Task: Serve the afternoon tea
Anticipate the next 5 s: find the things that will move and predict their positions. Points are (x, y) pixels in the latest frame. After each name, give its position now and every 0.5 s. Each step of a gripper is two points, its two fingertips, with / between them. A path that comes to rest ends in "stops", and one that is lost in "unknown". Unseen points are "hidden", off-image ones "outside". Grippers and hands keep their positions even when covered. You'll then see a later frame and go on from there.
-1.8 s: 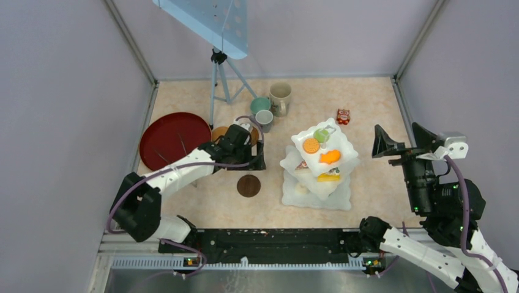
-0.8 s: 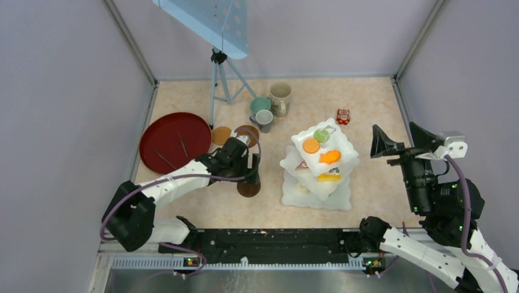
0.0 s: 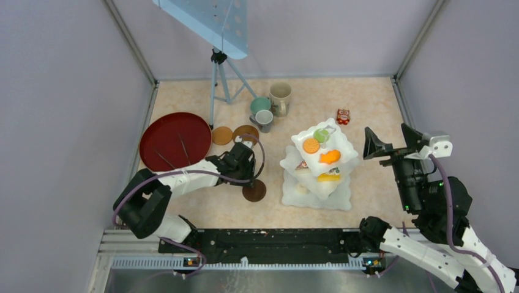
dark brown coaster: (254, 190) (259, 193) (262, 196) (264, 201) stops
small grey cup: (264, 121) (264, 121) (264, 121) (264, 121) (264, 121) (264, 121) (264, 121) (266, 121) (266, 124) (261, 137) (262, 159)
robot's left gripper: (244, 182)/(254, 184) (247, 187)/(262, 189) (259, 177)/(276, 180) (254, 187)/(271, 190) (243, 137)/(261, 130) (256, 127)/(268, 117) (259, 130)/(266, 120) (264, 128)/(268, 122) (264, 130)/(265, 129) (251, 141)/(252, 141) (257, 185)/(258, 185)
robot's right gripper: (367, 126)/(400, 122) (366, 126)/(398, 123) (366, 127)/(398, 123) (366, 127)/(398, 124) (366, 127)/(398, 123) (380, 130)/(413, 128) (383, 130)/(416, 128) (384, 130)/(417, 128) (384, 131)/(417, 129) (386, 128)/(420, 126) (384, 126)/(418, 123)

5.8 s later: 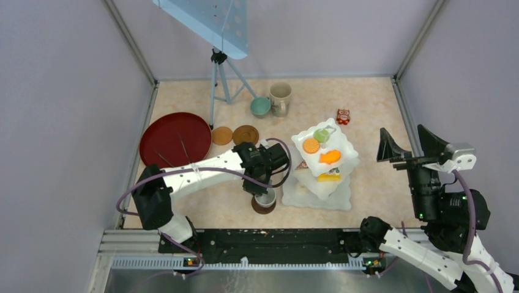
brown wooden saucer: (246, 136) (246, 136) (246, 136) (246, 136) (246, 136) (246, 136) (251, 139) (258, 153) (262, 168) (262, 173) (262, 173)
robot's left gripper: (256, 194)/(257, 194) (255, 199)/(256, 199) (250, 200)/(258, 199) (241, 171)/(261, 170) (241, 137)/(244, 136) (248, 134)/(249, 134) (253, 137)/(253, 137) (269, 164)/(269, 164) (262, 173)/(262, 173) (260, 174)/(261, 174) (259, 135)/(280, 135)
robot's right gripper: (383, 126)/(417, 124) (382, 127)/(415, 124) (381, 127)/(415, 124) (381, 128)/(414, 125) (372, 127)/(405, 123) stops

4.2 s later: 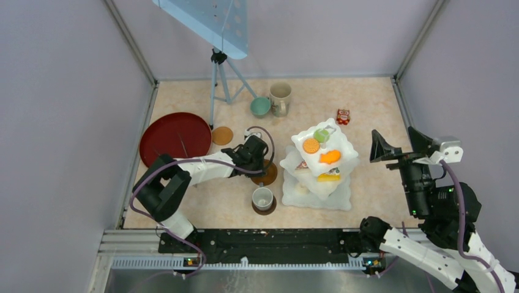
large beige mug: (280, 99) (280, 99) (280, 99) hidden hidden hidden (268, 101) (254, 134) (260, 158) (263, 161) (264, 162)
robot's left gripper: (263, 174)/(263, 174) (259, 166)/(264, 166) (270, 114)/(292, 113) (275, 110)/(290, 110) (282, 105)/(286, 105) (283, 101)/(287, 101) (261, 86)/(265, 88) (239, 149)/(242, 152) (248, 159)/(250, 163) (251, 164)/(253, 168) (252, 164)/(254, 167)

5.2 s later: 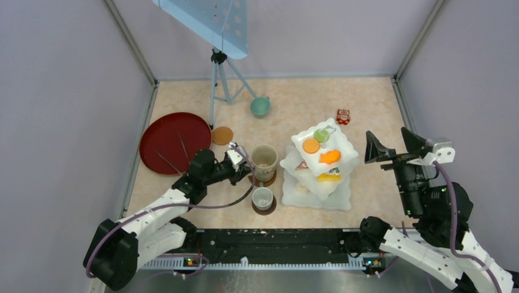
light cork coaster: (222, 135) (222, 135) (222, 135) (222, 135) (222, 135) (222, 135) (231, 135) (248, 139) (260, 145) stops
robot's left gripper: (252, 164)/(254, 168) (252, 165)/(255, 169) (248, 153)/(256, 166) (214, 115)/(239, 118) (223, 131)/(229, 129) (227, 129)/(228, 129) (237, 133)/(237, 133) (265, 148)/(266, 148) (272, 145)/(273, 145) (261, 137)/(270, 134) (241, 141)/(254, 137)

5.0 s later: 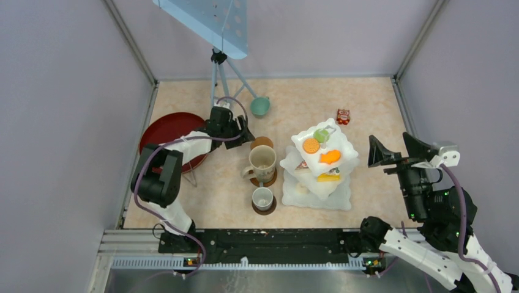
teal teacup: (260, 107) (260, 107) (260, 107) (260, 107) (261, 107) (262, 109) (265, 109) (269, 124) (271, 132) (271, 138) (269, 140)
robot's left gripper: (241, 143)/(254, 138) (254, 144)/(263, 139) (246, 135)/(260, 128) (244, 116)/(257, 108) (249, 108)/(259, 103) (251, 110)/(253, 110) (253, 108)/(255, 108) (259, 122)/(261, 123) (263, 128)/(264, 129) (262, 135)/(264, 135) (261, 136)/(263, 136)

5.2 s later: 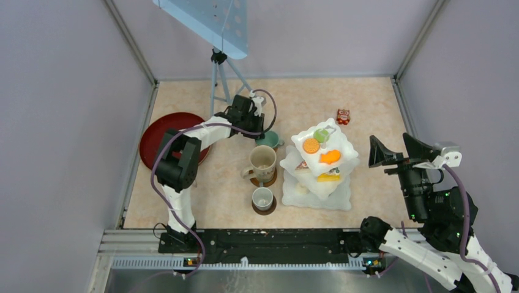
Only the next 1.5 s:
robot's left gripper: (260, 135)/(264, 136) (255, 125)/(265, 128) (233, 90)/(251, 97) (182, 78)/(211, 95)
robot's right gripper: (373, 134)/(402, 132) (380, 132)/(410, 129) (392, 125)/(423, 123) (403, 110)/(438, 109)

